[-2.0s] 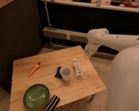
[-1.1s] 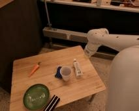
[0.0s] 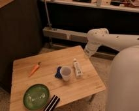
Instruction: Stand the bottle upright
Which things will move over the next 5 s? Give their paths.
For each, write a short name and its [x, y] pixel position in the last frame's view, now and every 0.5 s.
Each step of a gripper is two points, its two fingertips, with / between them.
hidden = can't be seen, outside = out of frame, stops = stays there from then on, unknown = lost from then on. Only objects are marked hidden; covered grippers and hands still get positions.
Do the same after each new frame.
robot's right gripper: [84, 58]/[85, 57] [81, 51]/[83, 50] [75, 52]/[84, 46] [71, 60]/[82, 52] [70, 62]/[80, 54] [69, 56]/[79, 48] [70, 57]/[79, 49] [69, 64]/[78, 56] [69, 63]/[79, 56] [71, 61]/[80, 56] [71, 61]/[80, 56]

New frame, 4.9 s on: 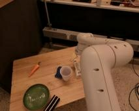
robot's right gripper: [71, 61]/[80, 56] [73, 61]/[81, 57] [74, 61]/[81, 58] [73, 59]/[79, 57] [70, 60]/[76, 57] [67, 60]/[75, 58] [68, 61]/[76, 59] [67, 62]/[75, 60] [67, 62]/[75, 61] [67, 63]/[75, 61] [67, 64]/[75, 61]

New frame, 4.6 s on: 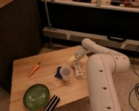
robot's right gripper: [67, 63]/[75, 61] [67, 64]/[75, 62] [69, 64]/[73, 62] [69, 63]/[73, 62] [67, 64]/[73, 61] [67, 64]/[73, 61] [67, 64]/[72, 61] [66, 66]/[71, 62] [67, 65]/[69, 64] [69, 63]/[69, 62] [71, 56]/[72, 56]

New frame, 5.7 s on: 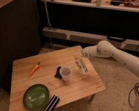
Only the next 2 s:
white plastic bottle: [81, 65] [79, 64] [77, 63] stops

